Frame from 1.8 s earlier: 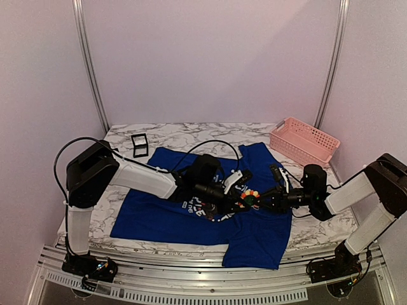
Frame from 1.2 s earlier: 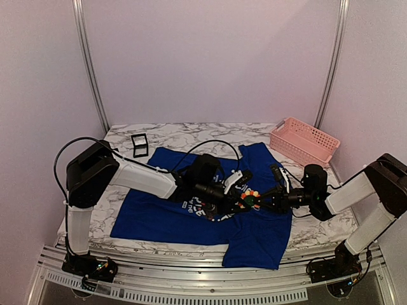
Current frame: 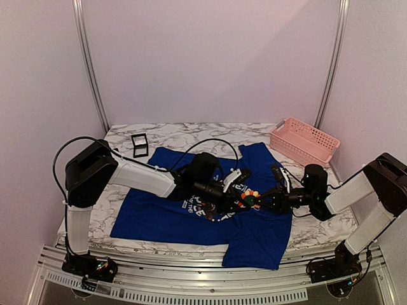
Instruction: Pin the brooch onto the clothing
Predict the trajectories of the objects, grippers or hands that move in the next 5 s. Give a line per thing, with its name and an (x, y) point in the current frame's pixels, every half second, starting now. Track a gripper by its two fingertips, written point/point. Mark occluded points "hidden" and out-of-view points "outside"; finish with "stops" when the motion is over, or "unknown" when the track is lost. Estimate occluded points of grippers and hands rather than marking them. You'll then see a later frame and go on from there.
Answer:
orange and yellow flower brooch: (250, 200) (250, 200) (249, 200) (247, 201) (246, 199) (244, 196) (240, 199) (233, 214) (233, 215) (235, 214) (244, 206)
robot's left gripper: (248, 205)/(249, 207) (248, 206)/(249, 208) (248, 206)/(249, 208) (249, 205)/(250, 208) (247, 203)/(250, 213) (235, 200)/(235, 219) (216, 202)/(211, 222) (207, 199)/(200, 219) (201, 199)/(193, 221) (188, 194)/(185, 217) (182, 203)/(176, 227)
robot's right gripper: (254, 201)/(254, 200) (254, 201)/(254, 201) (253, 201)/(253, 201) (253, 202)/(253, 202) (253, 203)/(252, 202) (253, 192)/(253, 192) (242, 202)/(242, 201) (233, 222)/(236, 214) (235, 224)/(242, 207) (249, 178)/(256, 177) (247, 150)/(254, 150)

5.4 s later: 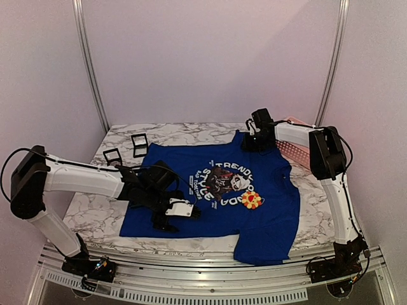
round white-backed badge: (114, 166) (114, 166) (114, 166) (114, 166) (114, 166) (114, 166) (114, 165) (116, 160) (135, 157) (180, 162) (198, 173)
robot's left gripper: (185, 207)/(178, 231) (178, 152)/(182, 164) (164, 158)/(169, 169) (156, 152)/(163, 168) (104, 155)/(117, 166) (109, 160)/(121, 165) (112, 164)/(121, 167) (114, 165)/(121, 166) (127, 150)/(134, 154) (186, 163)/(184, 173) (199, 173)/(195, 184)
robot's right gripper: (242, 147)/(250, 147) (254, 143)/(262, 143) (275, 208)/(275, 208) (270, 201)/(278, 203) (252, 168)/(265, 172) (247, 163)/(260, 167) (239, 161)/(252, 164) (239, 162)/(252, 165) (232, 161)/(245, 160) (213, 183)/(214, 161) (206, 187)/(207, 169)

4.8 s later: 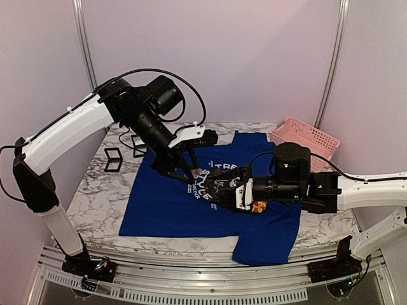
round white-backed badge: (196, 172) (199, 175) (197, 174) (204, 163) (211, 166) (208, 166) (210, 150) (212, 140) (214, 135) (214, 137) (213, 163)
robot's left gripper: (197, 171)/(194, 183) (199, 174)/(195, 185) (197, 176)/(193, 187) (172, 168)/(163, 201) (194, 161)/(193, 181) (201, 162)/(202, 171) (203, 157)/(203, 157) (207, 138)/(207, 138) (208, 136)/(208, 136) (208, 135)/(208, 139) (194, 145)/(195, 169)
robot's right gripper: (208, 198)/(207, 178) (203, 184)/(203, 173) (198, 176)/(198, 176) (211, 162)/(211, 162) (216, 174)/(216, 174) (212, 171)/(212, 171) (216, 170)/(217, 162) (225, 146)/(226, 140) (220, 141)/(220, 138) (219, 140)/(219, 140) (216, 168)/(216, 167)

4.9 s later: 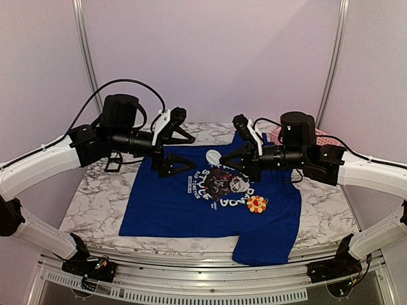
round white-backed badge: (214, 158) (204, 186) (199, 187) (196, 177) (197, 177) (199, 174) (203, 147) (204, 135) (203, 133) (203, 134) (203, 142)
robot's left gripper: (195, 142)/(197, 166) (195, 173)/(194, 186) (195, 177)/(194, 185) (191, 175)/(191, 183) (194, 170)/(194, 179) (195, 175)/(195, 175) (199, 140)/(199, 141) (200, 133)/(200, 133) stops
robot's right gripper: (220, 162)/(220, 161) (204, 188)/(204, 188) (201, 188)/(201, 188) (202, 178)/(202, 178) (202, 180)/(202, 180) (202, 178)/(203, 175) (216, 158)/(221, 149) (204, 146)/(205, 143) (203, 143)/(204, 140) (206, 138)/(206, 136) (203, 140)/(203, 140)

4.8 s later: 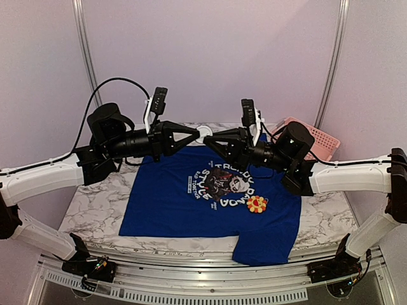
round white-backed badge: (203, 134) (202, 152) (201, 171) (201, 180) (202, 181) (205, 173) (208, 165) stops
robot's left gripper: (199, 133)/(199, 133) (199, 133)/(199, 134) (192, 154)/(193, 172) (197, 176)/(198, 182) (200, 181)/(200, 182) (202, 171)/(202, 172) (206, 164)/(206, 165) (206, 164)/(206, 165) (206, 165)/(206, 166) (200, 164)/(200, 171) (202, 165)/(202, 165)
robot's right gripper: (205, 139)/(205, 137) (203, 141)/(203, 140) (206, 168)/(207, 168) (205, 186)/(205, 186) (204, 185)/(204, 185) (217, 191)/(218, 174) (209, 174)/(209, 168) (207, 172)/(207, 169) stops

